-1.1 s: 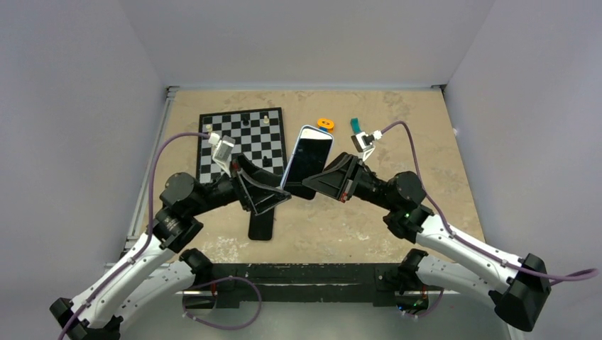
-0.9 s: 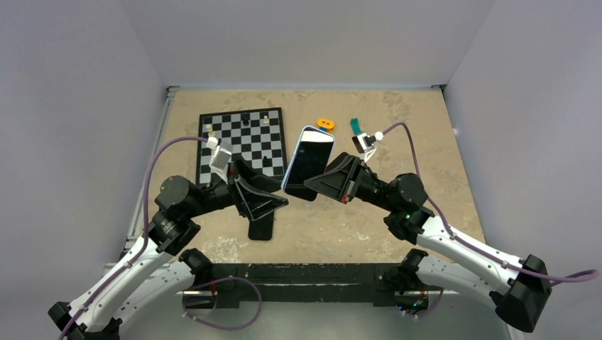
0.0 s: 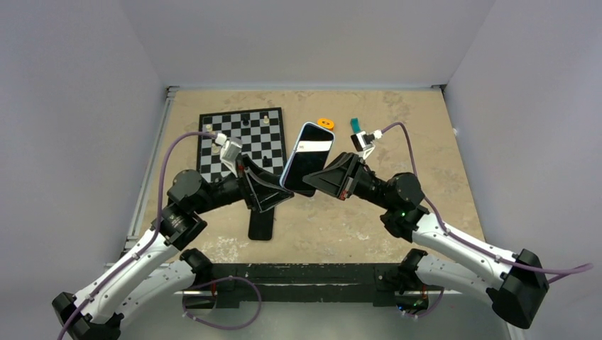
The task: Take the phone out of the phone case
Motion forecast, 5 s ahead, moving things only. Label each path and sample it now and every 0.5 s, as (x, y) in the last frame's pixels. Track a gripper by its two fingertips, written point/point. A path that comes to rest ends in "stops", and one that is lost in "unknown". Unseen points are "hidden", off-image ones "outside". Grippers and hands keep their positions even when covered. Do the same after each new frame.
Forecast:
black phone: (307, 160) (305, 160) (307, 161) (317, 165) (322, 169) (322, 173) (334, 180) (341, 182) (348, 184) stops
light blue phone case: (307, 158) (305, 158) (297, 166) (270, 196) (258, 216) (262, 218) stops
robot's left gripper: (289, 181)/(293, 190) (289, 171)/(295, 177) (289, 170)/(290, 170) (251, 201)/(253, 201) (250, 224)/(251, 224) (253, 224)/(255, 223) (246, 236)/(259, 228) (234, 231)/(257, 220) (225, 215)/(249, 206) (224, 214)/(248, 206) (204, 189)/(230, 183)
robot's right gripper: (303, 178)/(302, 178) (300, 178)/(300, 178) (297, 181)/(297, 181) (320, 182)/(320, 182) (315, 186)/(315, 186) (314, 185)/(315, 185) (327, 189)/(327, 189) (353, 185)/(354, 186) (344, 188)/(346, 191) (346, 181)/(356, 193) (373, 162)/(390, 168)

